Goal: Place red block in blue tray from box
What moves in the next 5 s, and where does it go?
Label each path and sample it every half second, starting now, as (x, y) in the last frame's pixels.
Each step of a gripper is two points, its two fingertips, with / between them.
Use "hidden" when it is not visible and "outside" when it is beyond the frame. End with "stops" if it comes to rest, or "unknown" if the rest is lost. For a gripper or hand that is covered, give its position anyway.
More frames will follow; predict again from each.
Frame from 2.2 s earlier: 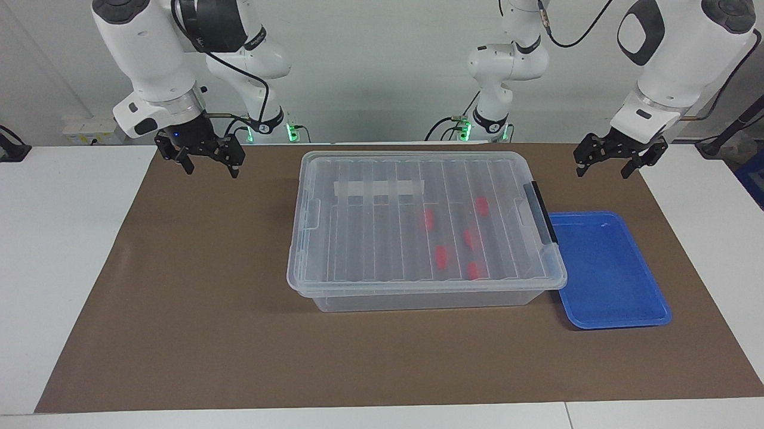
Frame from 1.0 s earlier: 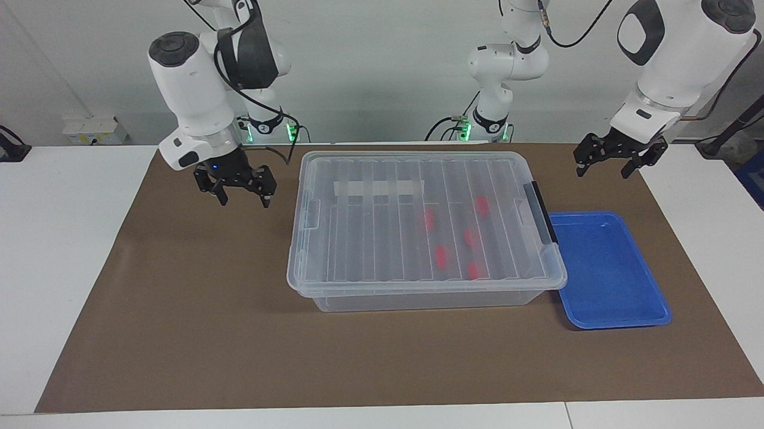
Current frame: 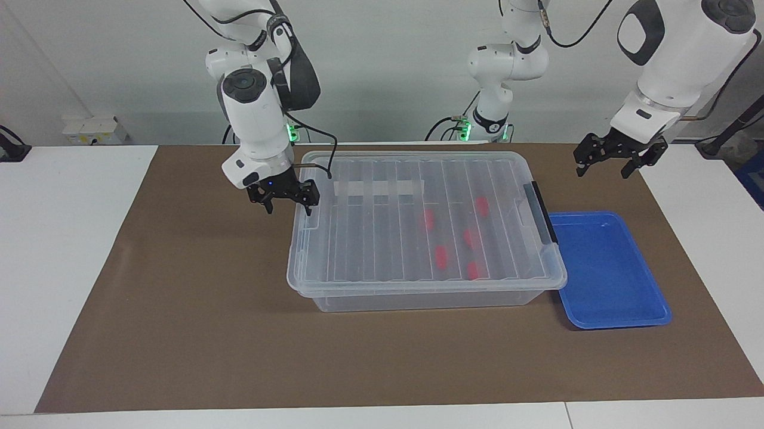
clear plastic box lid: (420, 218) (392, 219) (372, 220) (354, 220) (344, 220) (330, 220) stops
robot's left gripper: (582, 173)/(624, 174) (582, 173)/(624, 174) (582, 173)/(624, 174) (582, 173)/(624, 174) (581, 173)/(623, 174) (559, 172)/(600, 172) (544, 176)/(584, 174) (511, 194)/(547, 188) (475, 218)/(506, 209) (472, 233)/(502, 225) (472, 243)/(500, 235)
robot's right gripper: (271, 210)/(306, 212) (239, 216)/(275, 215) (215, 220)/(252, 216) (198, 220)/(236, 217) (183, 216)/(220, 215) (174, 213)/(211, 213) (172, 210)/(210, 210) (177, 188)/(218, 187) (179, 168)/(222, 170) stops

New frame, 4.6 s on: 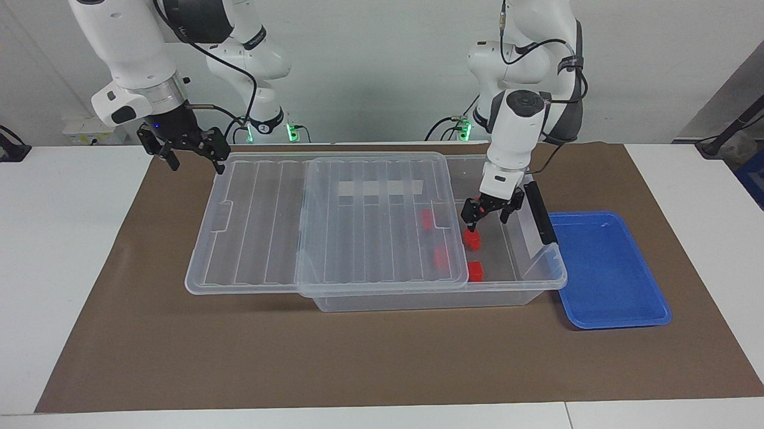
clear plastic box lid: (327, 220) (327, 220) (327, 220) (327, 220) (327, 220) (327, 220) (327, 220) (327, 220) (345, 220) (369, 219) (394, 218)
red block: (472, 238) (472, 240) (473, 241) (473, 241) (477, 240) (493, 232) (515, 219) (581, 210) (604, 236) (601, 254) (596, 262)
robot's left gripper: (473, 235)/(502, 227) (470, 246)/(499, 238) (463, 244)/(491, 236) (463, 241)/(488, 234) (470, 240)/(480, 238) (478, 237)/(488, 234) (512, 212)/(524, 208) (585, 204)/(599, 202) (594, 240)/(607, 239) (593, 254)/(605, 253) (587, 263)/(599, 263)
robot's right gripper: (178, 168)/(220, 171) (178, 168)/(220, 171) (178, 168)/(220, 171) (177, 168)/(219, 171) (177, 168)/(219, 171) (185, 172)/(213, 174) (184, 209)/(185, 209) (189, 223)/(189, 223) (208, 224)/(209, 224) (245, 221)/(245, 221) (275, 217)/(275, 217)

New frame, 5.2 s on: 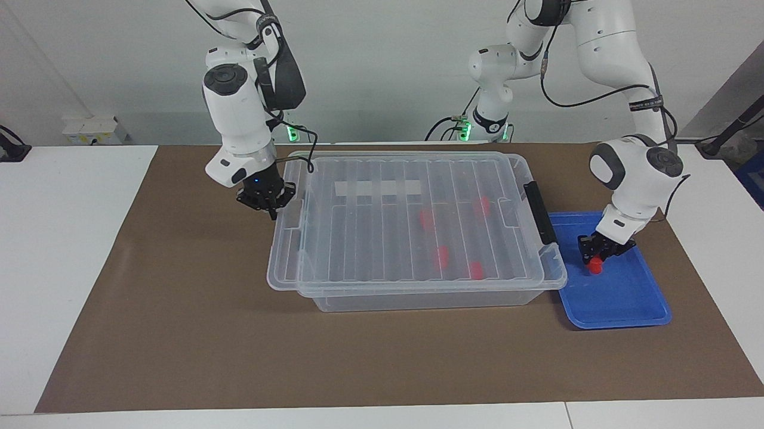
robot's left gripper: (587, 263)/(599, 263) (587, 263)/(600, 263) (581, 262)/(605, 263) (586, 241)/(621, 245) (601, 197)/(640, 202) (588, 158)/(629, 165) (583, 159)/(624, 167) (591, 150)/(634, 157) (586, 161)/(628, 168) stops
robot's right gripper: (282, 217)/(282, 217) (287, 217)/(287, 217) (268, 217)/(269, 217) (219, 202)/(246, 202) (177, 178)/(220, 181) (172, 171)/(216, 174) stops

